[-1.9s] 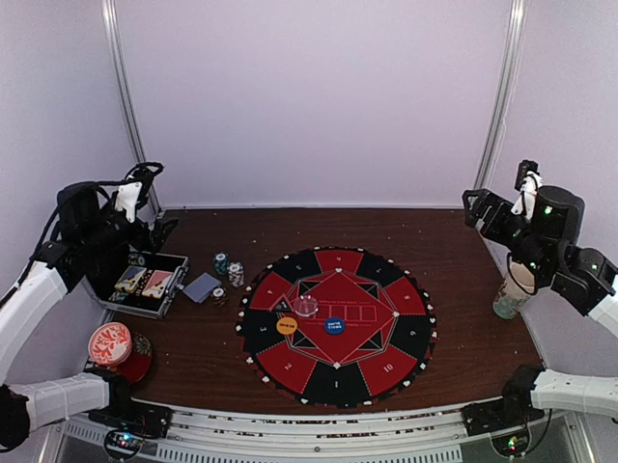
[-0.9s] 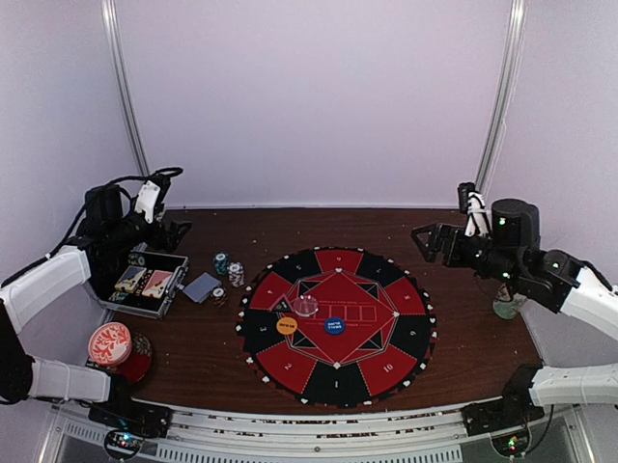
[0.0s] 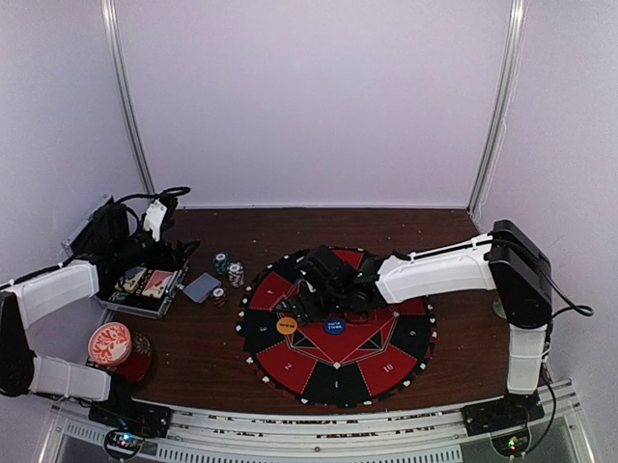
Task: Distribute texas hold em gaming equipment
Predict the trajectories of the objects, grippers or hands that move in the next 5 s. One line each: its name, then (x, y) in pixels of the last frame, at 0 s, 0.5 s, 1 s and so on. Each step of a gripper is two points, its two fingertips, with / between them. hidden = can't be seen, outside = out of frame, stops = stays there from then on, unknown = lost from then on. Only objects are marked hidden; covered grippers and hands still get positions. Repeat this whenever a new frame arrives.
right gripper: (283, 302)/(300, 324) (284, 305)/(302, 327) (289, 309)/(304, 330) (294, 303)/(308, 324) (300, 292)/(314, 316) (272, 271)/(284, 298) (271, 282)/(281, 306) (272, 282)/(282, 304) (289, 281)/(298, 301) (310, 281)/(318, 300) (313, 292)/(326, 313)

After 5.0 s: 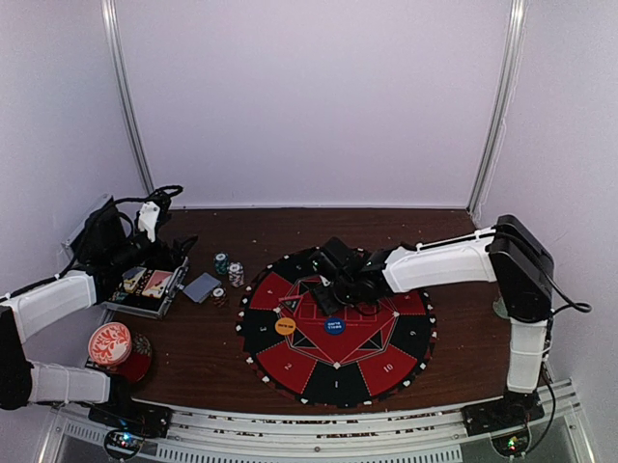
right gripper: (313, 293)/(326, 314) (317, 326)/(335, 348) (337, 336)/(356, 359) (347, 341)/(366, 364) (358, 346)/(376, 369) (367, 347)/(384, 369) (360, 349)/(375, 372) (354, 347)/(369, 370) (309, 340)/(329, 361) (290, 341)/(310, 362) (286, 342)/(305, 363)

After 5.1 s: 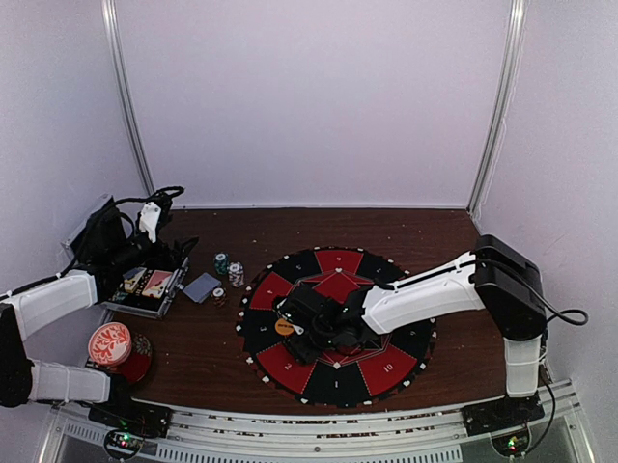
right gripper: (285, 342)/(304, 364) (275, 339)/(294, 361) (275, 331)/(295, 353) (300, 326)/(317, 348) (319, 324)/(335, 347) (320, 333)/(337, 357) (306, 341)/(325, 364) (290, 336)/(309, 357) (287, 338)/(306, 359) (290, 338)/(310, 359) (292, 339)/(313, 359)

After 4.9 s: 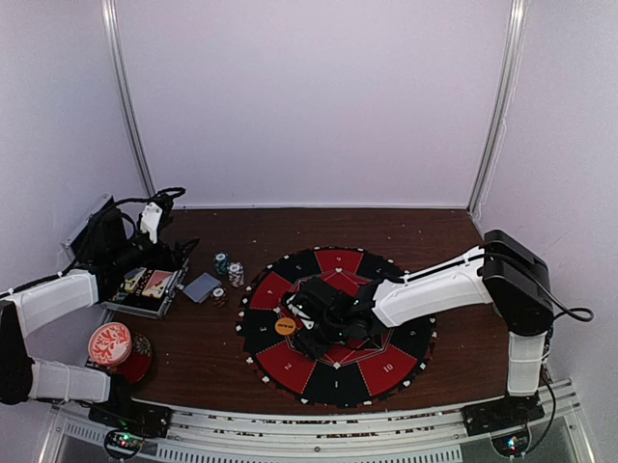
right gripper: (293, 339)/(313, 359) (292, 339)/(312, 360) (290, 340)/(310, 361) (281, 322)/(299, 344) (271, 300)/(284, 321) (287, 298)/(297, 317) (315, 289)/(324, 309) (380, 287)/(386, 309) (370, 285)/(376, 310) (328, 317)/(339, 339) (324, 319)/(336, 341)

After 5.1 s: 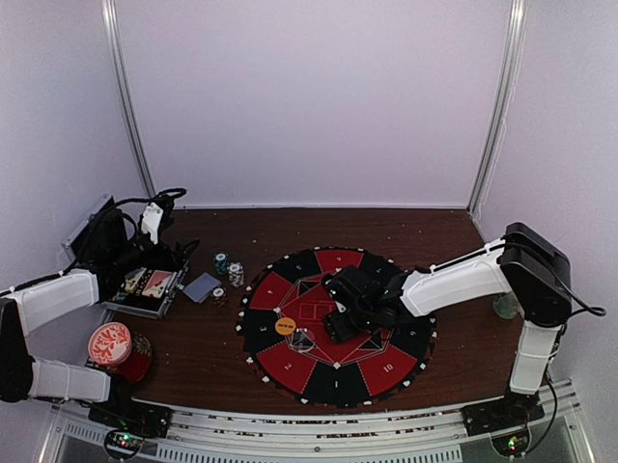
right gripper: (323, 319)/(336, 341) (324, 321)/(339, 342) (311, 306)/(324, 327) (297, 291)/(309, 310) (287, 286)/(299, 306) (280, 286)/(292, 307) (275, 278)/(288, 303) (271, 291)/(285, 316) (269, 319)/(285, 341) (270, 318)/(287, 340) (272, 319)/(290, 339)

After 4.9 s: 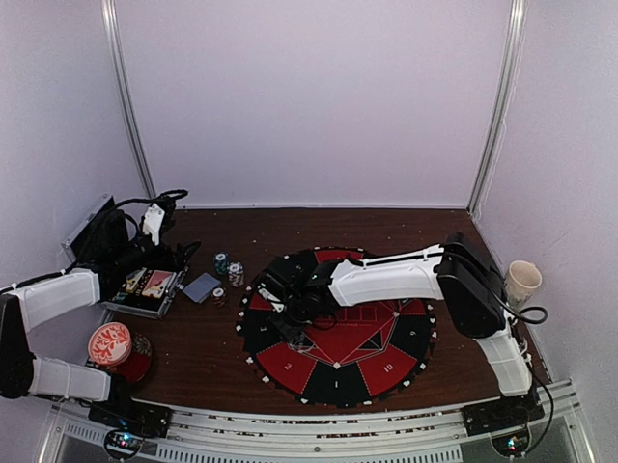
left gripper: (201, 242)/(181, 245) (201, 242)/(181, 245) (201, 242)/(181, 245) (201, 242)/(181, 245) (201, 242)/(181, 245) (201, 242)/(181, 245) (202, 243)/(182, 247) (205, 247)/(185, 251) (213, 252)/(193, 253) (220, 241)/(202, 242) (231, 249)/(212, 253)
right gripper: (272, 319)/(290, 340) (272, 317)/(290, 338) (309, 295)/(326, 318) (357, 324)/(376, 348) (366, 336)/(383, 359) (366, 339)/(383, 361) (355, 326)/(370, 350) (341, 295)/(353, 321) (339, 286)/(349, 313) stops

